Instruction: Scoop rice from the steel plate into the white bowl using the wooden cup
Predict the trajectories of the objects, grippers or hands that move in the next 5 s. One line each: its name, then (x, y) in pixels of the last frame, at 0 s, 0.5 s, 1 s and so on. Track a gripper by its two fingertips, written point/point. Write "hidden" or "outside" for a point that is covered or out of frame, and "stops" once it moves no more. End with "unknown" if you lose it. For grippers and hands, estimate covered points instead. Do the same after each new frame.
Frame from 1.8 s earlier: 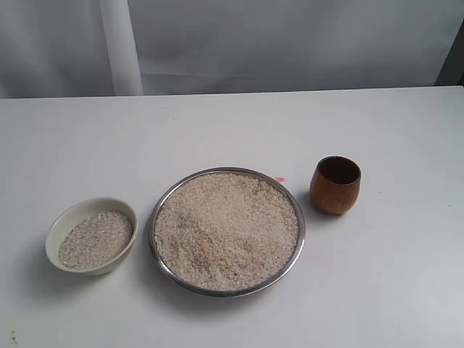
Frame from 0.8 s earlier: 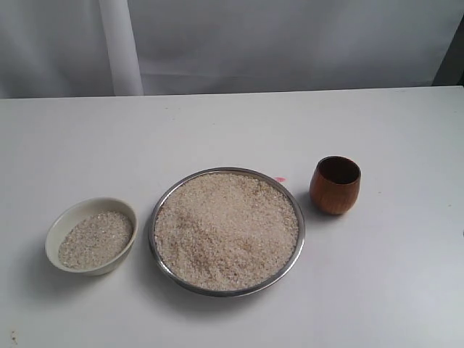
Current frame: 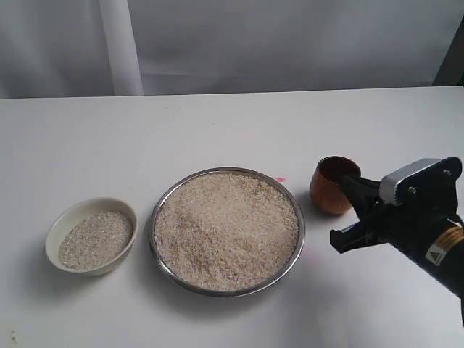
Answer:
wooden cup: (336, 186) (336, 186) (336, 186) (336, 186) (336, 186) (336, 186) (336, 186) (336, 186) (336, 186) (336, 180) (340, 154)
robot's right gripper: (344, 180)/(344, 180) (355, 216)/(355, 216) (348, 219)/(376, 208) (333, 224)/(390, 203) (323, 200)/(380, 179) (315, 180)/(371, 159) (303, 201)/(354, 181) (303, 195)/(353, 177) (300, 186)/(350, 170) (302, 186)/(349, 171) (301, 187)/(339, 173)

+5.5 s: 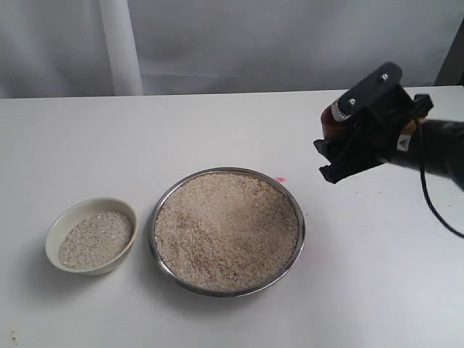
wooden cup: (344, 128) (308, 118) (276, 154) (268, 179) (265, 189) (261, 200) (258, 206) (253, 210) (246, 214) (237, 214) (233, 215)
robot's right gripper: (320, 144)/(358, 114) (315, 121)/(309, 64) (280, 162)/(257, 121) (280, 179)/(254, 142) (281, 185)/(249, 154) (281, 203)/(248, 171) (283, 210)/(249, 179) (275, 216)/(242, 183) (269, 225)/(238, 190) (244, 237)/(222, 196) (231, 247)/(225, 202)

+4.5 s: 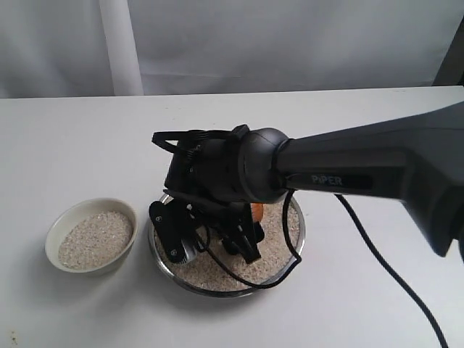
wooden cup: (237, 214) (233, 215) (218, 212) (216, 193) (214, 179) (201, 181) (171, 177) (141, 173) (117, 168) (113, 158) (105, 156)
robot's right gripper: (244, 237)/(222, 196) (231, 247)/(225, 202) (209, 241)/(211, 196) (211, 239)/(216, 195) (208, 209)/(220, 163) (184, 197)/(190, 146) (114, 183)/(102, 131) (132, 189)/(104, 147) (130, 189)/(92, 154) (128, 174)/(84, 143) (131, 166)/(84, 141)

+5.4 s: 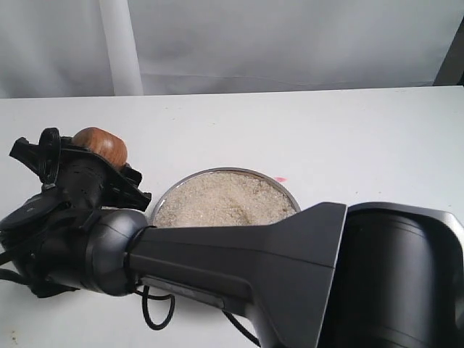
wooden cup: (98, 155) (96, 153) (122, 138) (178, 151) (234, 163) (263, 175) (252, 186) (240, 195) (232, 201) (224, 205) (218, 208)
robot's right gripper: (120, 163)/(69, 141) (117, 165)/(67, 137) (135, 150)/(125, 93) (242, 139)/(242, 89) (275, 182)/(260, 141) (277, 195)/(260, 156) (262, 207)/(244, 169) (249, 217)/(229, 179) (240, 226)/(221, 187) (231, 232)/(213, 192) (225, 240)/(213, 198)

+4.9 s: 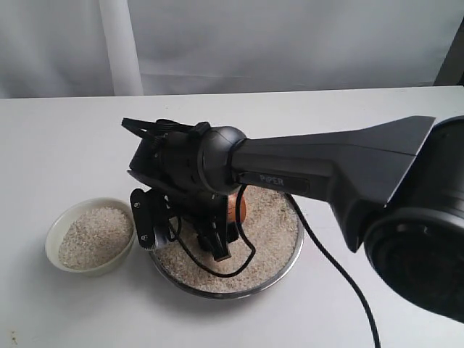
wooden cup: (218, 209) (215, 206) (213, 203) (204, 197) (175, 179) (146, 161) (123, 175) (114, 175) (113, 165) (110, 159) (103, 152)
robot's right gripper: (225, 239)/(211, 196) (206, 242)/(204, 199) (209, 236)/(210, 194) (206, 225)/(210, 182) (204, 222)/(207, 176) (148, 188)/(139, 136) (131, 195)/(108, 149) (124, 194)/(92, 154) (124, 184)/(88, 147) (126, 175)/(82, 145) (115, 169)/(66, 143)

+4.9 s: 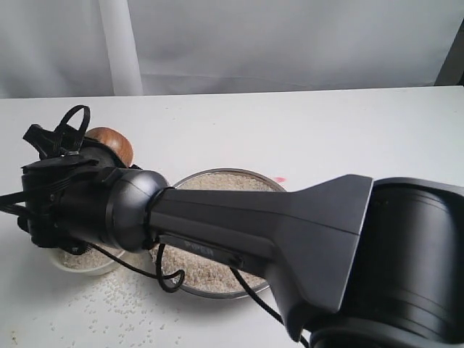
wooden cup: (106, 154) (91, 145) (82, 137) (93, 132) (167, 130) (237, 127) (242, 156) (248, 184) (236, 197) (223, 205) (218, 208)
robot's right gripper: (121, 168)/(74, 141) (110, 156)/(57, 134) (107, 144)/(51, 122) (108, 147)/(56, 119) (183, 146)/(166, 95) (247, 156)/(230, 116) (271, 189)/(246, 155) (263, 199)/(238, 165) (252, 210)/(227, 176) (237, 223)/(213, 188) (229, 232)/(206, 195)

